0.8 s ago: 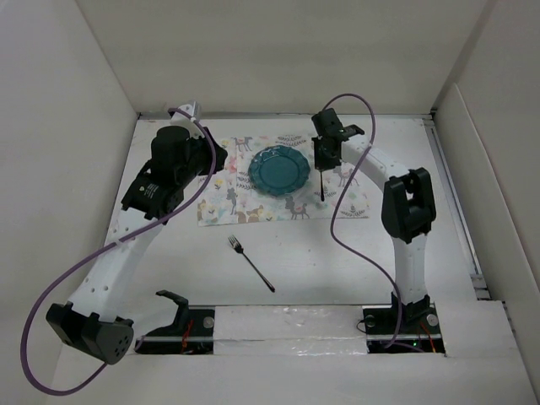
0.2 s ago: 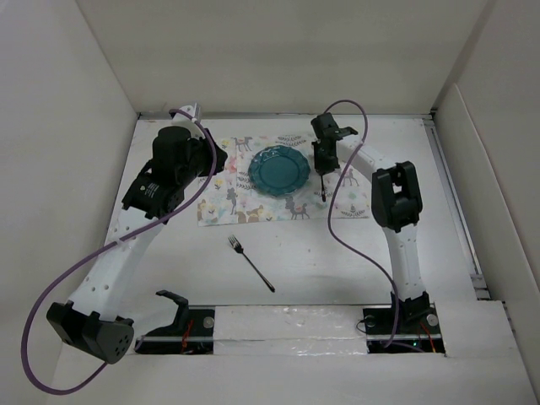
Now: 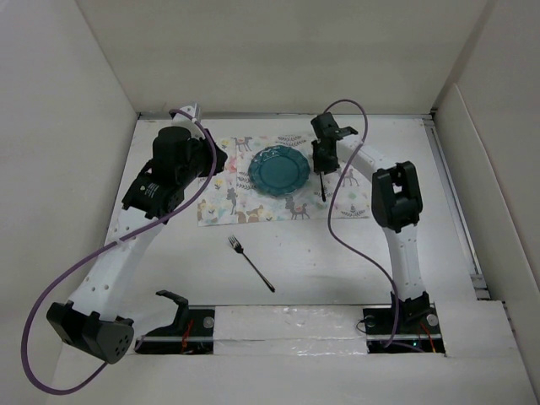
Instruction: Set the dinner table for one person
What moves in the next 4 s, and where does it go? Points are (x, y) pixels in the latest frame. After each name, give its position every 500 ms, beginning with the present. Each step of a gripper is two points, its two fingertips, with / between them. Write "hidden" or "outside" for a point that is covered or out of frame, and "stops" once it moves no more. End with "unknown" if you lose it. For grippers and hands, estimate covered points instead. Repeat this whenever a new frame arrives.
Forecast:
dark metal fork: (251, 263) (251, 263) (251, 263) (242, 249) (227, 201) (224, 174) (229, 180) stops
robot's left gripper: (222, 155)/(226, 154) (210, 130)/(213, 129) (197, 140)/(206, 138) (196, 144)/(204, 143) (198, 150)/(206, 149) (203, 159)/(210, 157) (207, 162)/(214, 160) (203, 159)/(214, 156) (183, 128)/(209, 120)
robot's right gripper: (320, 173)/(325, 173) (281, 202)/(281, 202) (254, 268)/(263, 261) (246, 260)/(246, 260) (215, 165)/(215, 165) (226, 181)/(226, 181) (231, 179)/(231, 179) (219, 167)/(235, 170) (338, 109)/(362, 112)

